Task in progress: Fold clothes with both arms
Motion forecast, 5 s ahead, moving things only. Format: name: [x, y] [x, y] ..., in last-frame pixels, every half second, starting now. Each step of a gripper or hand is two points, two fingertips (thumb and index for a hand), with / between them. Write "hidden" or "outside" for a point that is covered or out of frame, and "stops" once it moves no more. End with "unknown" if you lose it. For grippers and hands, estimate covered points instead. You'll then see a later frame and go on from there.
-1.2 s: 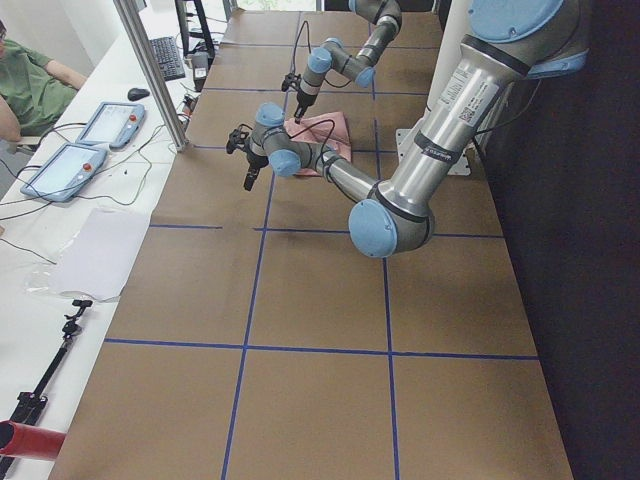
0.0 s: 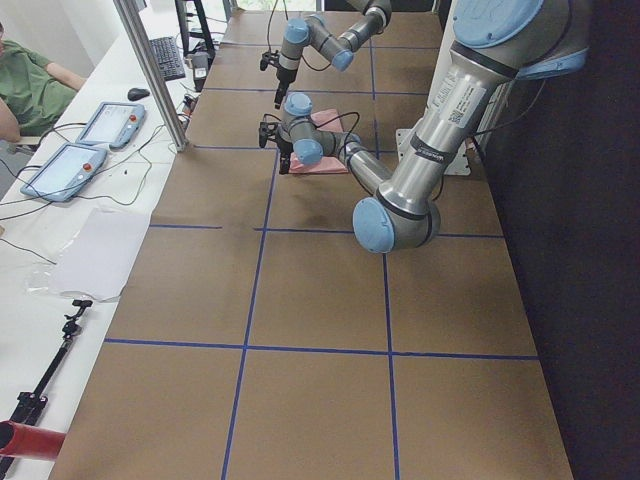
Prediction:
human hand on the right: outside outside outside outside outside outside outside outside [39, 67]/[48, 75] [39, 54]/[40, 54] [40, 40]/[32, 32]
robot's left gripper: [282, 173]/[283, 153] [294, 167]/[293, 158] [300, 168]/[299, 160] [298, 165]/[298, 165] [285, 171]/[285, 171] [276, 176]/[278, 164] [255, 201]/[268, 181] [235, 268]/[256, 246] [265, 337]/[280, 306] [277, 349]/[287, 314] [278, 342]/[288, 307]
robot's right gripper: [277, 108]/[282, 97] [276, 105]/[282, 93] [277, 105]/[282, 93] [277, 105]/[283, 93] [277, 106]/[282, 93] [275, 101]/[279, 89] [275, 69]/[276, 56] [292, 27]/[289, 16] [320, 16]/[320, 6] [327, 4]/outside [329, 2]/outside

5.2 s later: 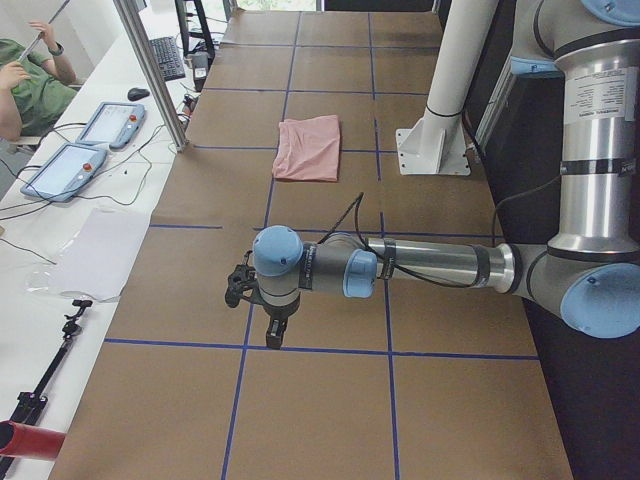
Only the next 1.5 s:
human hand on the left: [21, 63]/[29, 75] [16, 66]/[24, 75] [11, 68]/[18, 74] [6, 71]/[13, 74]

